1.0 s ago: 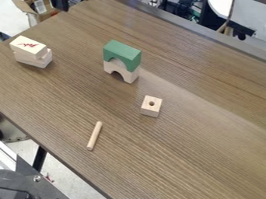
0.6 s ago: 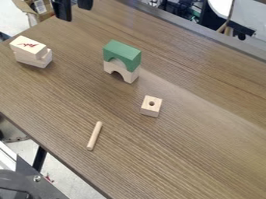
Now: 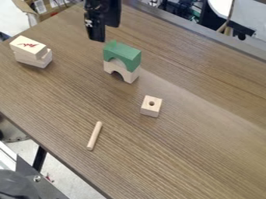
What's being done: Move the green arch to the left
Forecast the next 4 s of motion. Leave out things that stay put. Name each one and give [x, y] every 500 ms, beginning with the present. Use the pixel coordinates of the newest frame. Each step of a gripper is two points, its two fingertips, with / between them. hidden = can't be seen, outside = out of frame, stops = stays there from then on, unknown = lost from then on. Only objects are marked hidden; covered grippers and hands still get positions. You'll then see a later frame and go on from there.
green arch block: [122, 55] [122, 55] [122, 55] [122, 55] [121, 55] [109, 34] [93, 7] [82, 12] [75, 15]
black robot gripper: [97, 39]/[112, 25] [105, 45]/[120, 29] [110, 48]/[125, 32] [111, 54]/[124, 40] [111, 61]/[121, 47] [99, 41]/[110, 28] [82, 13]/[94, 1] [72, 17]/[84, 6] [65, 19]/[78, 9]

